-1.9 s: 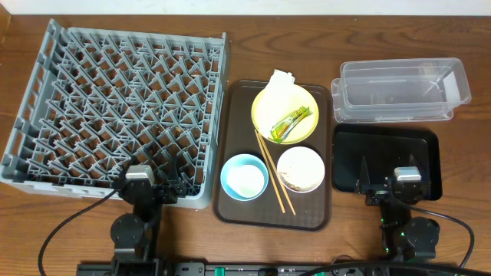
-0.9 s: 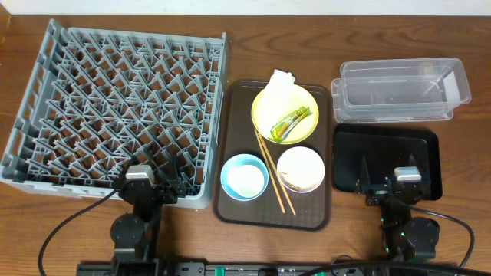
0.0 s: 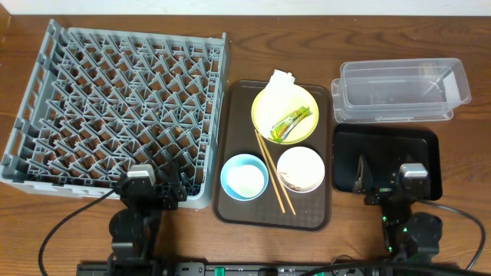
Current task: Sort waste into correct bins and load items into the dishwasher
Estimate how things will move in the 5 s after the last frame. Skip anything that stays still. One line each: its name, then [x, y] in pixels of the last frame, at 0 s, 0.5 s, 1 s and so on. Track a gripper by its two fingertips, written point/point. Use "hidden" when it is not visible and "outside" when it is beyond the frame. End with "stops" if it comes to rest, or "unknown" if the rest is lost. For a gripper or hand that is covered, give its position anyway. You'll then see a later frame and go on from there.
green snack wrapper: [291, 124] [291, 124] [291, 124] [291, 124] [292, 125] [293, 125] [348, 101] [368, 101] [374, 107] stops
white paper napkin: [275, 102] [275, 102] [275, 102] [275, 102] [275, 102] [275, 102] [275, 102] [275, 102] [275, 102] [301, 79] [356, 64]
robot's right gripper: [363, 155]/[405, 155] [354, 123]/[394, 123] [328, 107]/[358, 104] [285, 104]/[315, 102] [285, 120]/[303, 124] [297, 120]/[297, 120] [374, 70]/[385, 80] [303, 62]/[325, 64] [263, 108]/[285, 107] [279, 107]/[279, 107] [371, 77]/[374, 79]

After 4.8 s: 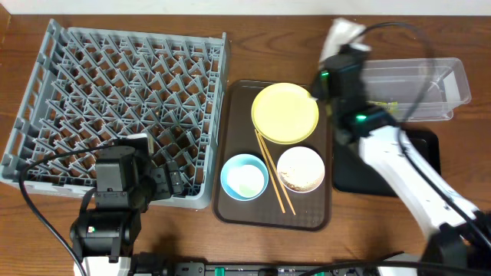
white paper napkin: [339, 44] [381, 94] [382, 90] stops
pale pink bowl: [301, 169] [301, 169] [301, 169] [301, 169] [306, 163] [315, 152] [327, 147] [344, 151] [359, 152] [380, 151] [395, 149]
rice and food scraps: [300, 173] [300, 173] [300, 173] [300, 173] hidden hidden hidden hidden [363, 167] [372, 171] [382, 169]
robot's right gripper: [334, 71]/[334, 71] [379, 53]/[399, 68] [316, 124]/[344, 124] [278, 167]/[299, 159] [275, 169]/[283, 167] [284, 158]/[284, 158] [327, 134]/[327, 134] [346, 142]/[346, 142] [360, 142]/[360, 142] [394, 142]/[394, 142] [417, 141]/[417, 141]

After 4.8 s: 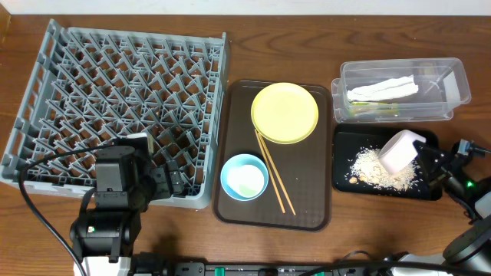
pale pink bowl: [400, 151] [387, 146] [356, 135] [323, 112] [296, 109] [282, 119] stops
white cup: [245, 180] [245, 180] [245, 180] [245, 180] [245, 180] [245, 180] [245, 180] [252, 170] [253, 158] [252, 146] [251, 134]
robot's left gripper: [139, 167]/[177, 164] [139, 167]/[177, 163] [139, 167]/[177, 164] [139, 167]/[177, 163] [139, 167]/[177, 163] [139, 167]/[177, 163] [139, 167]/[177, 163] [139, 167]/[177, 163] [166, 143]/[200, 144] [218, 118]/[233, 142] [228, 127]/[234, 161]
robot's right gripper: [415, 142]/[415, 142] [397, 136]/[397, 136] [355, 127]/[355, 127] [315, 115]/[315, 115] [272, 125]/[272, 125] [269, 141]/[280, 134] [258, 164]/[267, 156] [258, 172]/[259, 172] [280, 107]/[280, 107] [264, 116]/[264, 116] [258, 125]/[258, 125]

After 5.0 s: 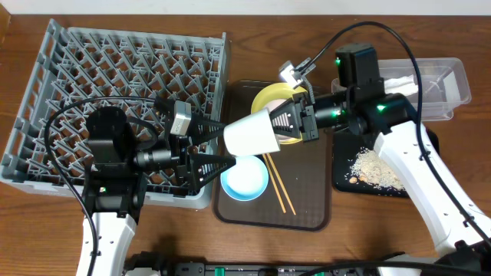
white cup: [251, 134] [246, 138] [242, 140] [242, 139] [239, 130] [212, 128] [170, 136] [137, 144] [146, 148] [150, 157] [150, 157]
robot's left gripper: [228, 127]/[234, 161] [229, 127]/[235, 160] [241, 133]/[244, 164] [241, 133]/[244, 160] [239, 127]/[244, 153] [201, 126]/[220, 136] [144, 148]/[172, 145] [122, 159]/[149, 151] [123, 165]/[159, 153] [171, 143]/[209, 143] [250, 164]/[279, 181]
robot's right gripper: [258, 125]/[258, 125] [250, 129]/[250, 129] [248, 131]/[248, 131] [248, 131]/[248, 131] [249, 130]/[251, 126] [288, 106]/[297, 104] [326, 126]/[341, 125] [333, 128]/[349, 126] [332, 131]/[353, 128] [351, 120]/[390, 126] [353, 119]/[393, 127]

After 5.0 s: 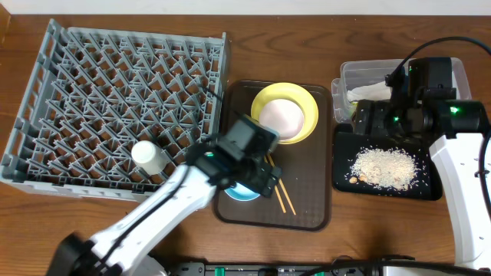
light blue bowl: [244, 177] [244, 177] [244, 177] [244, 177] [242, 175] hidden [181, 94] [164, 97] [151, 101] [145, 113] [143, 121]
robot's left gripper: [250, 164]/[279, 181] [263, 186]/[273, 192] [265, 186]/[273, 191] [262, 183]/[270, 188] [263, 185]/[265, 186] [252, 122]/[253, 123] [194, 91]/[195, 91] [168, 88]/[168, 87] [142, 93]/[144, 90] [118, 106]/[124, 93] [122, 93]/[141, 83]

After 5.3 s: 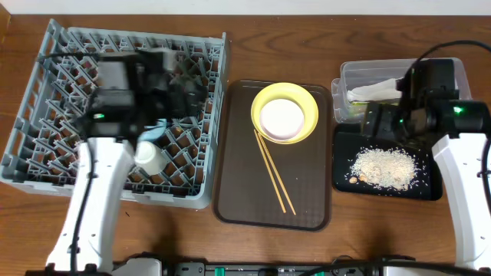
pale pink bowl: [282, 119] [282, 119] [282, 119] [281, 118] [274, 112] [243, 95] [212, 78] [189, 72] [178, 85] [170, 98] [168, 101]
robot's left gripper: [174, 91]/[205, 90] [233, 71]/[268, 77] [289, 113]/[315, 128] [294, 129]/[302, 133] [296, 124]/[297, 124] [268, 77]/[270, 78] [212, 58]/[213, 58] [189, 61]/[190, 60] [163, 65]/[164, 59] [150, 74]/[154, 56] [139, 71]/[158, 54]
robot's right gripper: [364, 123]/[405, 134] [376, 123]/[417, 137] stops

